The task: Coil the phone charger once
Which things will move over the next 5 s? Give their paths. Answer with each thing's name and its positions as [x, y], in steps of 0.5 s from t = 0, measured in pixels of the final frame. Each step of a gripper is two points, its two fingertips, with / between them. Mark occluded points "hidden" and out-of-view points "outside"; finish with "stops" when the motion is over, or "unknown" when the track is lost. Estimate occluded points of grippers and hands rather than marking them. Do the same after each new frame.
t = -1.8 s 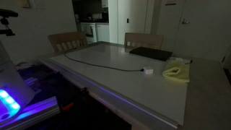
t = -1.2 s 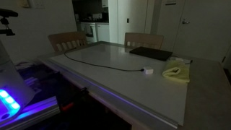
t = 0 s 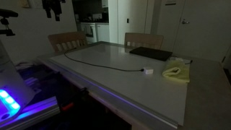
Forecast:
gripper: [59, 20]/[51, 17] [61, 21]/[53, 18] [72, 28]/[63, 25] [73, 32]/[65, 29] [72, 34]/[64, 31] [70, 34]/[62, 33] [68, 39]/[62, 38] [72, 42]/[66, 41] [72, 43]/[66, 41] [73, 46]/[66, 44] [76, 46]/[69, 45]

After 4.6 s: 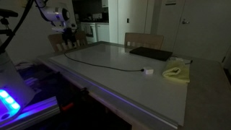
gripper: [74, 46]/[67, 45] [76, 46]/[70, 45] [77, 48]/[71, 46] [79, 49]/[73, 48] [79, 49]/[74, 48] [79, 48]/[76, 48] [78, 48]/[77, 48] [80, 44]/[79, 44] [85, 41]/[85, 41] [84, 41]/[84, 41] [92, 40]/[91, 40]

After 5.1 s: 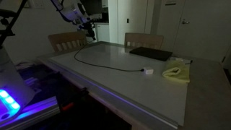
gripper: [95, 40]/[94, 40] [104, 40]/[103, 40] [104, 41]/[104, 40] [109, 43]/[110, 43] [109, 43]/[110, 43] [110, 47]/[110, 47] [112, 50]/[113, 50] [109, 51]/[110, 51] [107, 56]/[108, 57] [107, 58]/[108, 58] [114, 58]/[115, 58]

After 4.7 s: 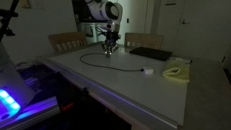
gripper: [107, 58]/[108, 58] [114, 57]/[115, 57] [106, 58]/[111, 59] [107, 53]/[118, 54] [106, 53]/[119, 54] [117, 55]/[128, 55] [117, 55]/[128, 56] [122, 59]/[129, 59] [124, 61]/[129, 61] [124, 62]/[128, 61] [132, 65]/[129, 64]

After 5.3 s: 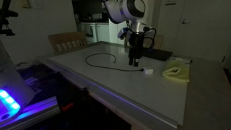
white phone charger with black cable: [117, 68] [117, 68] [117, 68] [117, 68] [117, 68] [117, 68] [117, 67] [115, 66] [113, 65] [111, 64] [107, 63]
gripper: [136, 67]/[130, 65] [135, 67]/[129, 66] [142, 71]/[130, 68] [140, 74]/[130, 68] [145, 71]/[137, 65] [147, 72]/[139, 67] [148, 74]/[141, 69] [146, 73]/[141, 70] [141, 71]/[135, 69] [141, 70]/[134, 68] [129, 64]/[123, 62]

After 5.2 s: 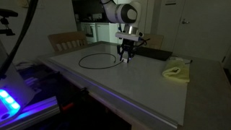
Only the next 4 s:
white phone charger with black cable: [104, 62] [104, 61] [104, 61] [103, 61] [101, 59] [100, 58] [98, 58] [97, 58] [97, 58]
gripper: [127, 63]/[121, 61] [126, 62]/[120, 61] [125, 61]/[119, 60] [124, 60]/[118, 60] [117, 57]/[112, 57] [114, 54]/[111, 55] [110, 54]/[107, 55] [105, 54]/[104, 55] [105, 54]/[105, 55]

